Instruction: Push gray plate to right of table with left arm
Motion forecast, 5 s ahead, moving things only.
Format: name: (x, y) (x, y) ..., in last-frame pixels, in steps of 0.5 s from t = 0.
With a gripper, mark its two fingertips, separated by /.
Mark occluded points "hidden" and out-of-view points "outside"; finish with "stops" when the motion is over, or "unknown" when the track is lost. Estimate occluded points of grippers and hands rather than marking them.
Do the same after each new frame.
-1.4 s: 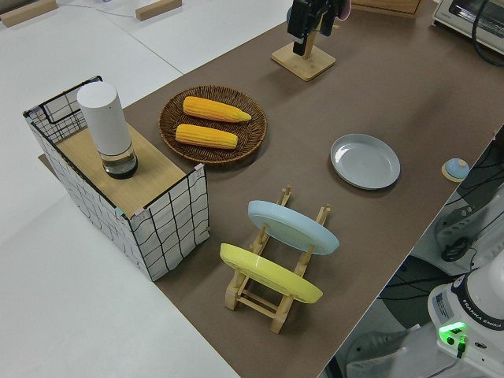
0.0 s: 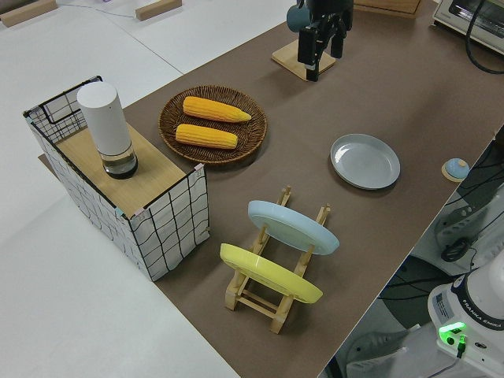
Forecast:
gray plate: (365, 161) (365, 161) (365, 161) (365, 161) (365, 161) (365, 161) (365, 161) (364, 160) (364, 160) (363, 153) (361, 140)
black robot gripper: (312, 80)/(336, 57) (313, 109)/(334, 86) (329, 142)/(347, 119) (336, 163)/(353, 141) (336, 177)/(352, 154) (337, 183)/(351, 163) (339, 181)/(348, 167) (341, 178)/(345, 172) (341, 178)/(344, 172) (344, 172)/(347, 167) (349, 163)/(351, 158)

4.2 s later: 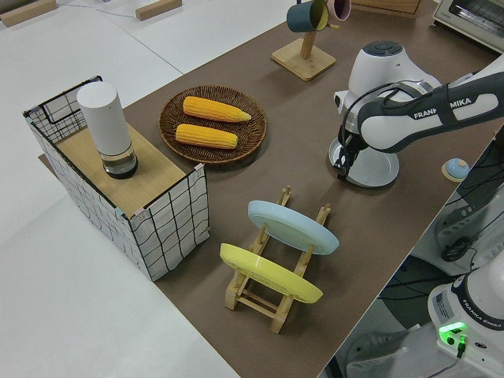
gray plate: (364, 160) (362, 148) (361, 136) (377, 120) (397, 104) (416, 88) stops
black robot gripper: (341, 178)/(344, 172) (346, 169)/(349, 164) (351, 160)/(353, 155) (371, 144)/(373, 139) (394, 127)/(396, 122) (417, 111)/(419, 106) (417, 114)/(429, 100) (416, 101)/(427, 87) (408, 79)/(418, 64) (388, 60)/(399, 42) (357, 58)/(373, 36)

